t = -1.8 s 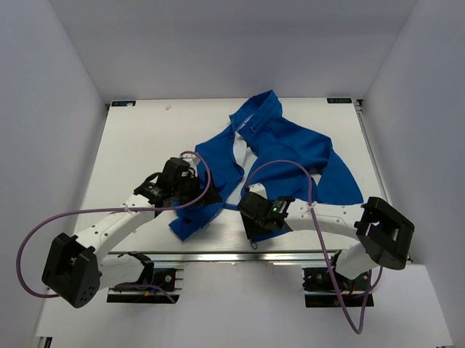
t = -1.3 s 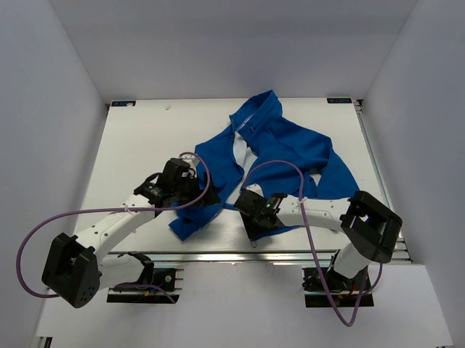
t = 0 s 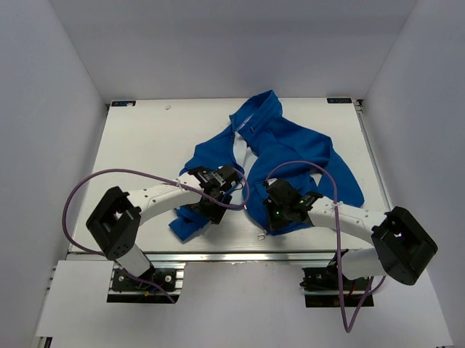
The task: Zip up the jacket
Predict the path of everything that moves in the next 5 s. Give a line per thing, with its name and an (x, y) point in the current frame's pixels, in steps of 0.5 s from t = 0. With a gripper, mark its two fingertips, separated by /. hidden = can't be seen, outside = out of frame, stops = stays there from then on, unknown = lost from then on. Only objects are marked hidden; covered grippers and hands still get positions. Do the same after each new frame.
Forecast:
blue jacket: (272, 166) (272, 166) (272, 166) (273, 166) (276, 164) (282, 164) (282, 164) (282, 163) (282, 162) stops
metal zipper pull: (262, 235) (263, 235) (265, 235) (267, 234) (268, 233) (271, 230) (273, 229) (270, 222) (260, 201) (254, 181) (253, 173)
robot's left gripper: (193, 211)/(212, 221) (192, 212)/(206, 220) (191, 217)/(202, 224) (197, 216)/(199, 217) (208, 211)/(208, 211) (230, 213)/(245, 220) (234, 217)/(236, 218) (238, 213)/(238, 213) (243, 182)/(243, 182) (243, 162)/(243, 162) (243, 160)/(243, 160)
robot's right gripper: (268, 226)/(268, 226) (269, 227)/(269, 227) (271, 227)/(271, 227) (272, 226)/(272, 226) (273, 226)/(273, 226) (277, 219)/(277, 219) (277, 220)/(277, 220) (273, 216)/(273, 216) (262, 192)/(262, 192) (258, 174)/(258, 174) (259, 165)/(259, 165)

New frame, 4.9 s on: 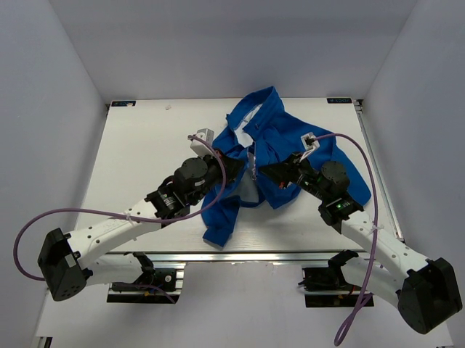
robot's left gripper: (243, 160)/(243, 160) (244, 159)/(244, 159) (247, 160)/(247, 160) (247, 163)/(247, 163) (245, 164)/(245, 164) (245, 163)/(245, 163) (245, 163)/(245, 163) (244, 164)/(244, 164) (245, 166)/(245, 166) (246, 167)/(246, 167) (248, 172)/(248, 172)

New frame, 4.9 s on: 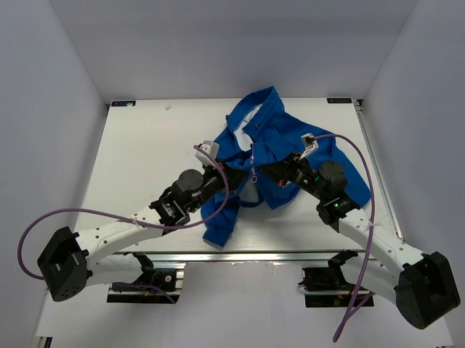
metal zipper pull: (254, 178) (256, 182) (258, 189) (258, 190) (257, 195) (255, 201) stops
robot's left gripper: (248, 171)/(248, 171) (250, 179)/(250, 179) (251, 185)/(251, 185) (252, 186)/(252, 186) (251, 188)/(251, 188) (250, 192)/(250, 192) stops
robot's right gripper: (258, 166)/(258, 166) (258, 167)/(258, 167) (260, 175)/(260, 175) (261, 176)/(261, 176) (262, 184)/(264, 184) (263, 195)/(280, 192) (250, 223)/(270, 209) (251, 215)/(267, 208) (249, 207)/(261, 202) (249, 204)/(257, 201) (252, 201)/(256, 199)

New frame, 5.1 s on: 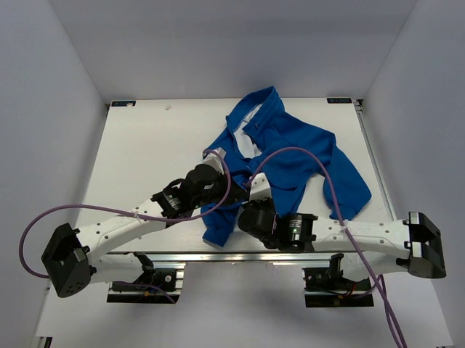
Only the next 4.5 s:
blue jacket: (280, 165) (280, 165) (280, 165) (279, 166) (279, 167) (279, 167) (278, 171) (276, 175) (276, 177) (275, 179)
metal zipper pull: (254, 202) (254, 200) (253, 199) (253, 197) (253, 195) (254, 185) (255, 165) (257, 147) (258, 132) (259, 118)
robot's left gripper: (248, 194)/(248, 194) (247, 197)/(247, 197) (246, 202)/(246, 202) (245, 204)/(245, 204) (244, 206)/(244, 206) (245, 205)/(245, 205) (237, 222)/(237, 222) (227, 237)/(227, 237) (225, 236)/(225, 236) (221, 232)/(221, 232)
robot's right gripper: (252, 201)/(256, 199) (252, 203)/(255, 201) (251, 206)/(254, 204) (252, 207)/(255, 205) (253, 204)/(256, 202) (257, 193)/(260, 190) (259, 185)/(262, 184) (267, 154)/(270, 153) (259, 116)/(262, 116) (259, 107)/(262, 108)

